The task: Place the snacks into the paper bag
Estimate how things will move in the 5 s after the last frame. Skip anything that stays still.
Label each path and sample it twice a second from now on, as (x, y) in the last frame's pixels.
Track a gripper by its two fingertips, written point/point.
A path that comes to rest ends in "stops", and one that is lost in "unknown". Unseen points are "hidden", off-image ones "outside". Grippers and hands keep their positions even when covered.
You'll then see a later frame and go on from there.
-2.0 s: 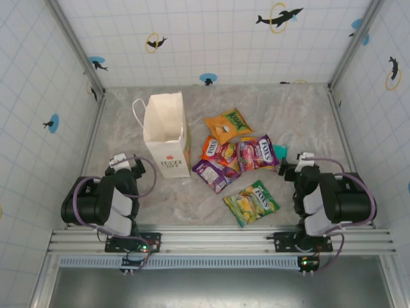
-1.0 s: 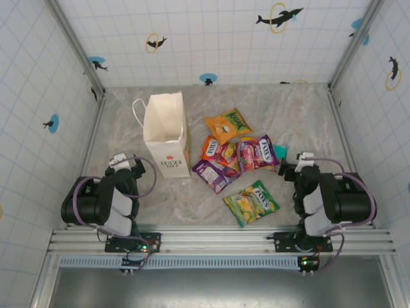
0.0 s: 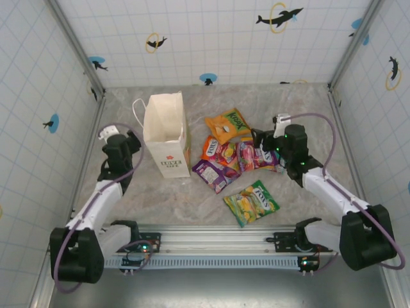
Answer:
purple and pink Fox's candy bag: (257, 154) (257, 154) (257, 154) (257, 154) (257, 154) (257, 154) (257, 154) (257, 154) (256, 154) (256, 153) (263, 141)
robot's left gripper: (114, 141)/(130, 131) (126, 143)/(140, 136) (132, 134)/(145, 128) (136, 129)/(148, 124) (141, 125)/(148, 123) (146, 124)/(146, 124) stops
robot's right gripper: (252, 130)/(274, 127) (231, 141)/(251, 135) (227, 144)/(246, 139) (226, 144)/(245, 139) (226, 144)/(245, 139) (245, 141)/(263, 140) (271, 159)/(284, 166) (267, 152)/(281, 154) (258, 148)/(268, 148) (261, 147)/(262, 147) (266, 136)/(267, 135)

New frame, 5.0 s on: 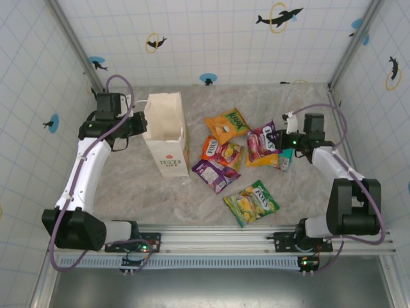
purple and pink Fox's candy bag: (263, 141) (245, 116) (191, 96) (155, 84) (155, 95) (166, 122) (169, 129) stops
robot's right gripper: (266, 135)/(267, 135) (249, 111)/(250, 111) (203, 85)/(204, 85) (160, 82)/(162, 81) (162, 93)/(163, 93) (155, 96)/(167, 90) (188, 106)/(200, 101) (261, 133)/(271, 134) (276, 151)/(283, 156) (270, 150)/(277, 155) (266, 146)/(271, 150)

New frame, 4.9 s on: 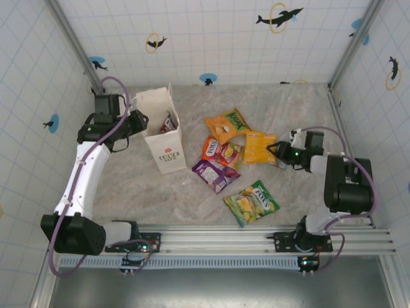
yellow snack pouch: (260, 148) (262, 142) (259, 122) (227, 94) (173, 90) (164, 122) hidden hidden hidden hidden hidden
robot's left gripper: (141, 122)/(148, 119) (141, 122)/(147, 119) (140, 122)/(147, 119) (138, 120)/(143, 118) (137, 119)/(140, 118) (136, 119)/(139, 118) (136, 120)/(139, 119) stops
robot's right gripper: (267, 147)/(272, 151) (268, 145)/(268, 145) (271, 127)/(271, 127) (235, 96)/(235, 96) (179, 92)/(179, 92) (155, 100)/(159, 97) (160, 107)/(171, 100) (247, 128)/(258, 128) (288, 148)/(296, 155) (285, 150)/(291, 157) (283, 148)/(289, 154)

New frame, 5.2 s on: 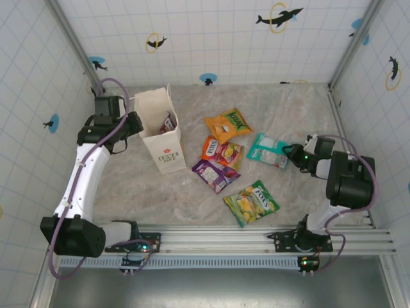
teal snack pouch: (269, 151) (272, 146) (272, 132) (238, 105) (183, 89) (153, 90) (155, 108) (164, 134) (164, 134) (165, 136) (166, 139)
robot's right gripper: (282, 147)/(286, 152) (285, 142)/(286, 143) (281, 124)/(282, 125) (251, 102)/(252, 102) (194, 83)/(196, 82) (165, 87)/(167, 86) (147, 87)/(157, 82) (165, 100)/(177, 95) (172, 106)/(183, 104) (170, 100)/(171, 100) (168, 114)/(168, 114)

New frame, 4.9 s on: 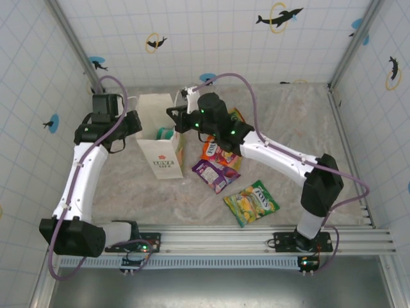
orange Krax snack bag: (228, 125) (228, 125) (228, 125) (228, 125) (227, 125) (226, 126) (225, 127) (229, 123) (212, 103) (182, 89) (162, 87)
robot's right gripper: (168, 111)/(168, 111) (173, 125)/(176, 123) (213, 125)/(223, 122) (240, 126)/(249, 132) (245, 124)/(251, 133) (243, 120)/(248, 130) (242, 119)/(243, 122) (245, 112)/(246, 112) (235, 84)/(236, 85) (197, 75)/(198, 75) (162, 71)/(163, 70)

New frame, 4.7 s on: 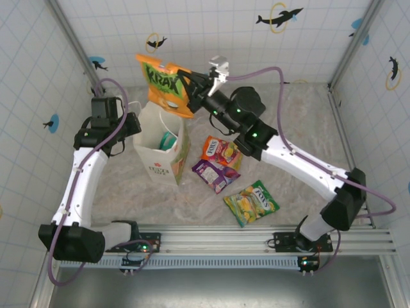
orange Krax snack bag: (167, 86) (159, 87) (151, 89) (149, 99) (156, 121) (161, 139) (161, 139) (160, 139) (158, 139) stops
robot's right gripper: (180, 72)/(181, 71) (158, 72)/(159, 72) (153, 78)/(154, 78) (160, 93)/(161, 93) (156, 98)/(170, 97) (174, 103)/(187, 101) (189, 113)/(199, 115) (177, 123)/(187, 124) (175, 126)/(185, 126) (177, 124)/(179, 124) (174, 116)/(174, 116)

